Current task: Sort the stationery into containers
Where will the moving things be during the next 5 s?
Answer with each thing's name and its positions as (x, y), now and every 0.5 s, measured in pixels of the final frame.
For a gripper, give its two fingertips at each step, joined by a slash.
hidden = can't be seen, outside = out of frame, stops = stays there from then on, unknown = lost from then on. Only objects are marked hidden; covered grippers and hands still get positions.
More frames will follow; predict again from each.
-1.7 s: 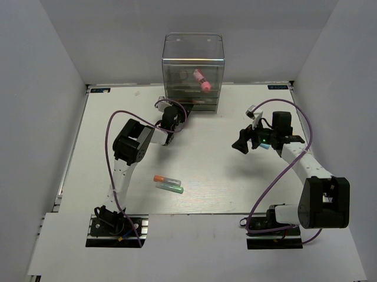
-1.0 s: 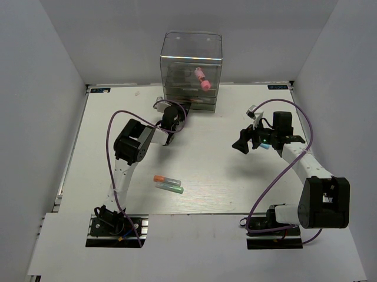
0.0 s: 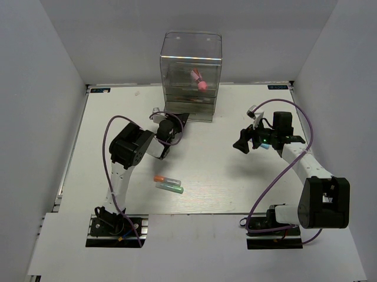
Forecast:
blue highlighter: (257, 142) (257, 142) (257, 142) (257, 142) (256, 142) hidden hidden hidden (193, 113) stops
robot's left gripper: (186, 116)/(188, 113) (181, 123)/(188, 115) (153, 125)/(170, 121) (141, 142)/(160, 143) (139, 142)/(158, 144) (140, 145)/(159, 147) (147, 160)/(164, 157) (151, 173)/(164, 162) (153, 176)/(165, 162) (152, 181)/(164, 168) (159, 175)/(167, 167)
robot's right gripper: (233, 144)/(244, 135) (242, 141)/(254, 131) (249, 140)/(259, 129) (252, 147)/(261, 138) (250, 145)/(252, 142) (210, 117)/(211, 113) (197, 110)/(197, 106) (193, 111)/(194, 100) (203, 109)/(204, 108) (210, 137)/(220, 122) (216, 136)/(228, 122)

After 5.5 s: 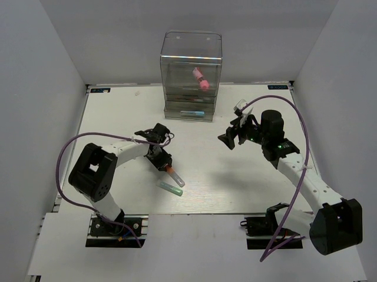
orange highlighter: (175, 176) (191, 134) (197, 114) (197, 104) (196, 105) (196, 105) (196, 105) (196, 105) (196, 105) (196, 105) hidden
robot's left gripper: (166, 170)/(170, 166) (182, 128)/(185, 124) (186, 113)/(187, 109) (185, 103)/(186, 99) (184, 110)/(185, 98) (180, 115)/(180, 115) (138, 142)/(155, 142) (114, 139)/(135, 136) stops
robot's right gripper: (218, 136)/(230, 122) (223, 133)/(226, 128) (226, 132)/(229, 128) (227, 131)/(231, 127) (225, 136)/(232, 127) (212, 155)/(214, 147) (180, 175)/(181, 166) (172, 194)/(174, 185) (171, 189)/(172, 184) (189, 139)/(190, 135) (190, 105)/(191, 101)

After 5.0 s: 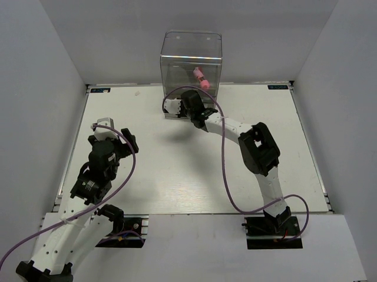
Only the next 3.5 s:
robot's left gripper: (112, 140)/(133, 136) (113, 140)/(134, 136) (113, 140)/(134, 136) (113, 140)/(134, 136) (113, 140)/(134, 136) (114, 140)/(134, 136) (115, 141)/(136, 138) (132, 138)/(151, 142)
robot's right gripper: (191, 105)/(191, 100) (195, 103)/(196, 99) (196, 109)/(196, 104) (190, 121)/(190, 121) (191, 121)/(191, 121) (197, 106)/(197, 106) (201, 119)/(201, 118) (213, 132)/(227, 119)

